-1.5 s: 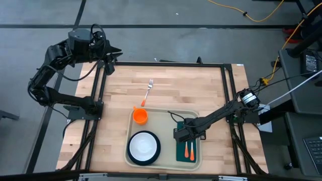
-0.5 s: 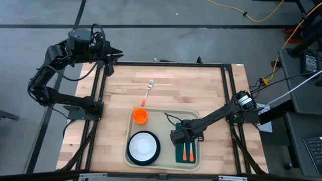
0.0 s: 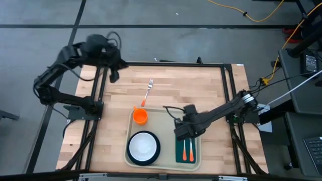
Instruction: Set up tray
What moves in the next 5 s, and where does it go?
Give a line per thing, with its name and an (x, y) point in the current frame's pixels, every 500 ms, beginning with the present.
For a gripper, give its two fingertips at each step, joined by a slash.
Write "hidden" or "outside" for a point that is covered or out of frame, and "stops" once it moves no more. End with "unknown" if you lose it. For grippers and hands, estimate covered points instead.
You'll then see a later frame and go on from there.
orange-handled fork: (147, 93) (147, 93) (147, 93) (147, 93) (148, 93) (150, 97) (161, 111) (173, 126) (183, 138) (181, 142) (180, 142)
robot's left gripper: (128, 64)/(128, 66) (146, 76)/(147, 77) (150, 87)/(152, 90) (146, 90)/(149, 94) (147, 92)/(150, 95) (153, 91)/(153, 91) (163, 82)/(163, 82) (163, 117)/(163, 117) (186, 134)/(186, 134) (179, 140)/(179, 140) (179, 137)/(179, 137)
robot's right gripper: (190, 118)/(192, 118) (198, 82)/(200, 81) (214, 70)/(215, 67) (210, 78)/(211, 76) (210, 78)/(211, 75) (210, 78)/(211, 75) (211, 81)/(212, 78) (212, 77)/(213, 75) (210, 89)/(210, 86) (214, 91)/(214, 87) (215, 90)/(215, 87)

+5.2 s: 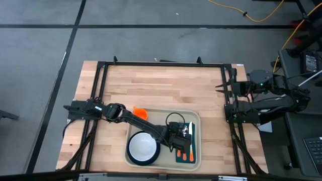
robot's left gripper: (181, 137)/(181, 137) (182, 138)/(182, 138) (183, 139)/(183, 139) (181, 140)/(181, 140) (180, 140)/(180, 140) (181, 141)/(181, 141) (180, 139)/(180, 139) (180, 139)/(180, 139) (180, 140)/(182, 140) (177, 137)/(180, 138) (184, 121)/(187, 123)

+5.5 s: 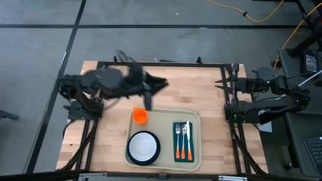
robot's left gripper: (168, 82)/(170, 85) (116, 58)/(117, 62) (112, 71)/(112, 74) (126, 86)/(125, 88) (131, 100)/(131, 102) (130, 105)/(129, 107) (130, 105)/(129, 108) (130, 105)/(129, 108) (130, 105)/(129, 108) (126, 102)/(125, 105) (122, 100)/(120, 103)
robot's right gripper: (214, 86)/(214, 83) (214, 75)/(215, 71) (209, 74)/(210, 71) (205, 78)/(206, 75) (205, 79)/(206, 75) (205, 79)/(206, 76) (210, 91)/(210, 88) (204, 94)/(204, 91) (200, 99)/(200, 97) stops

